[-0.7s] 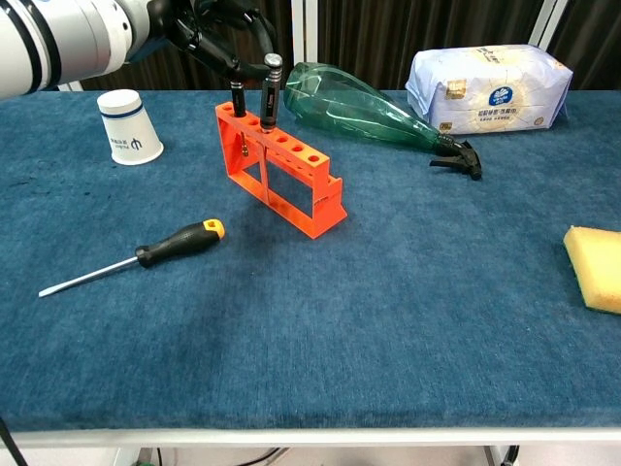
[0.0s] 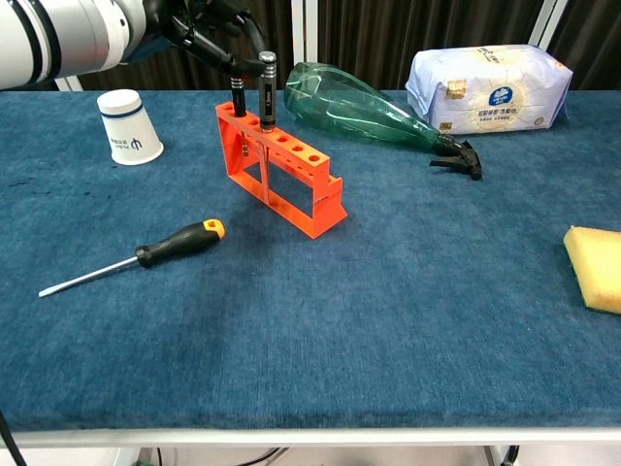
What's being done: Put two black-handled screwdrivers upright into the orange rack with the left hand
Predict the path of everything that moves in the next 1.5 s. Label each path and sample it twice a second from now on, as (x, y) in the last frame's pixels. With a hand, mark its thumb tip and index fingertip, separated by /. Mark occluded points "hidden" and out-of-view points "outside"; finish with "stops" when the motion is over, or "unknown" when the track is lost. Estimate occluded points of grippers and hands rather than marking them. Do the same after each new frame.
black robot hand: (262, 68)/(265, 54) (257, 79)/(259, 63) (258, 83)/(263, 59) (246, 54)/(252, 21)

